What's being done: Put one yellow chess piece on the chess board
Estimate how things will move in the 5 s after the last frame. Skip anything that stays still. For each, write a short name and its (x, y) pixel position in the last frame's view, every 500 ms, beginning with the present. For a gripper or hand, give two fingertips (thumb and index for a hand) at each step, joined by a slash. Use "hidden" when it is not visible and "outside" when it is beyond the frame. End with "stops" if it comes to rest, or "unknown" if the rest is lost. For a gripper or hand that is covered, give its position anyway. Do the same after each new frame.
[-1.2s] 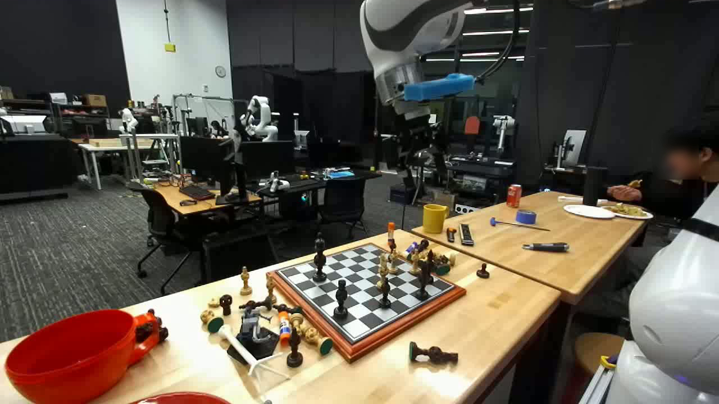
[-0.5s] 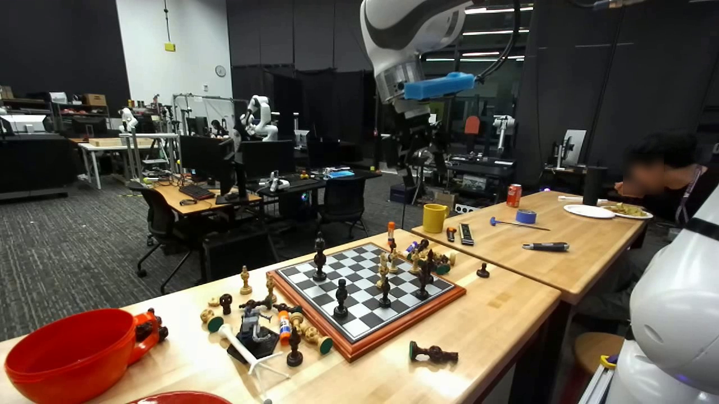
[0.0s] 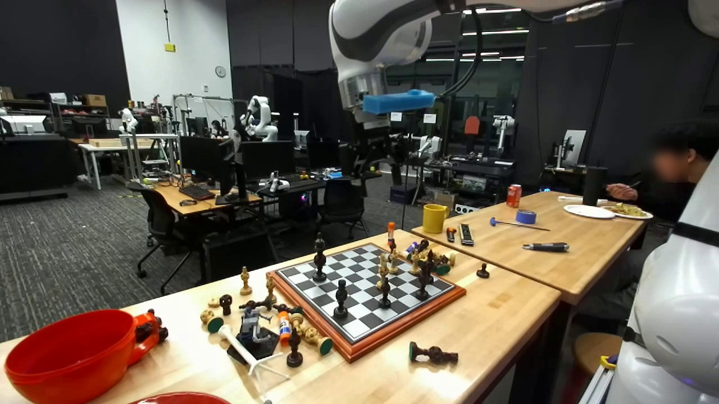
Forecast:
black robot gripper: (361, 193)/(398, 185) (328, 201)/(368, 194) (296, 208)/(338, 203) (262, 221)/(307, 216) (235, 252)/(280, 245) (231, 259)/(276, 252) (231, 264)/(276, 258) (235, 268)/(277, 265) (228, 273)/(270, 270) (226, 278)/(267, 273) (225, 280)/(265, 275)
human hand: (611, 185)/(607, 189) (614, 189)/(610, 193) (618, 193)/(613, 197) (620, 197)/(616, 200) outside outside outside outside outside outside outside

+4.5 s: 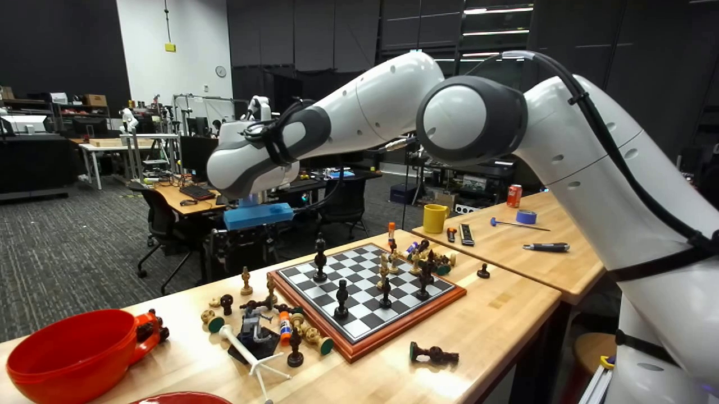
yellow chess piece: (245, 281) (245, 281) (245, 281) (246, 281) (255, 255) (264, 227) (300, 212) (327, 223) (334, 243) (330, 251) (326, 250)
black robot gripper: (226, 278)/(267, 273) (225, 280)/(265, 275) (233, 282)/(259, 278) (241, 284)/(253, 281) (250, 258)/(262, 256) (260, 230)/(271, 228) (295, 216)/(307, 214) (322, 226)/(332, 224) (330, 245)/(340, 243) (320, 254)/(342, 251) (306, 248)/(339, 245)

